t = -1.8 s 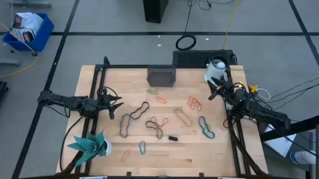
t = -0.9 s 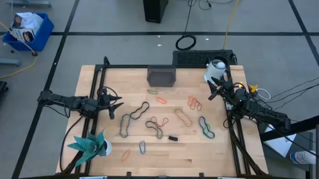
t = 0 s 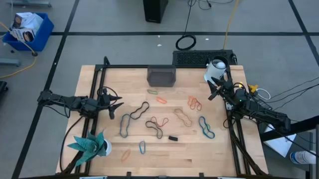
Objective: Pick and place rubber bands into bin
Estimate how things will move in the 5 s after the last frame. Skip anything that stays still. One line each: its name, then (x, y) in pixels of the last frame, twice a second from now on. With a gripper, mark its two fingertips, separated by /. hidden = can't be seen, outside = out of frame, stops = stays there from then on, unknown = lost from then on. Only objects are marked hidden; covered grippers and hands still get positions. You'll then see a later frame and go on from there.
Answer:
robot's left gripper: (122, 98)/(124, 103) (122, 98)/(124, 103) (122, 98)/(124, 103) (122, 98)/(124, 103) (123, 98)/(124, 103) (124, 97)/(125, 102) (137, 96)/(137, 102) (147, 89)/(149, 94) (155, 92)/(156, 97) (154, 90)/(157, 94) (153, 90)/(156, 94)

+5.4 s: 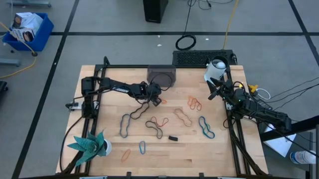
robot's left gripper: (153, 91)/(156, 95) (152, 91)/(155, 94) (152, 90)/(154, 93) (153, 92)/(153, 92) (153, 95)/(153, 95) (156, 79)/(156, 79) (159, 65)/(159, 65) (161, 69)/(161, 69) (160, 75)/(160, 75) stops

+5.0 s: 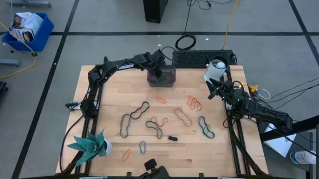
robot's left gripper: (161, 74)/(161, 75) (161, 73)/(161, 74) (161, 72)/(162, 75) (164, 69)/(165, 73) (159, 82)/(159, 86) (161, 91)/(161, 94) (162, 97)/(161, 101) (166, 96)/(165, 104) (166, 98)/(166, 104) (164, 100)/(165, 105) (164, 101)/(164, 104)

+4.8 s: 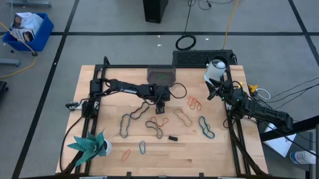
small orange rubber band: hidden hidden hidden (161, 78) (159, 68) hidden hidden hidden hidden (162, 81) (162, 81)
robot's left gripper: (163, 101)/(164, 104) (165, 102)/(165, 102) (165, 102)/(165, 102) (162, 79)/(162, 79) (160, 69)/(160, 69) (163, 74)/(163, 74) (162, 78)/(163, 78) (162, 77)/(163, 78) (162, 77)/(163, 79) (160, 63)/(162, 67) (143, 76)/(144, 81)

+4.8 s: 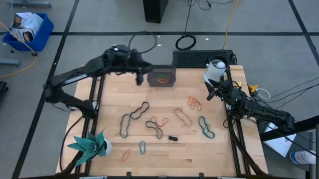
large black rubber band: (140, 110) (140, 110) (140, 110) (140, 110) (140, 110) (140, 110) (140, 110) (141, 110) (147, 102) (147, 78) (152, 65)
robot's left gripper: (151, 66)/(152, 70) (139, 88)/(140, 93) (140, 98)/(141, 102) (142, 103)/(143, 107) (142, 104)/(143, 107) (142, 104)/(144, 107) (142, 104)/(144, 107) (143, 106)/(143, 106) (149, 99)/(149, 99) (149, 67)/(149, 67) (154, 60)/(154, 60)

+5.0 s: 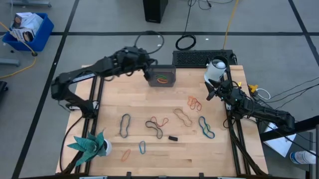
large black rubber band: (152, 65) (161, 74) (164, 78) stops
robot's left gripper: (154, 60)/(154, 60) (162, 70)/(162, 70) (161, 76)/(162, 76) (162, 75)/(162, 76) (162, 76)/(162, 76) (161, 74)/(163, 77) (163, 66)/(165, 70) (148, 53)/(151, 58) (130, 56)/(133, 60) (124, 73)/(127, 76) (123, 78)/(125, 81)

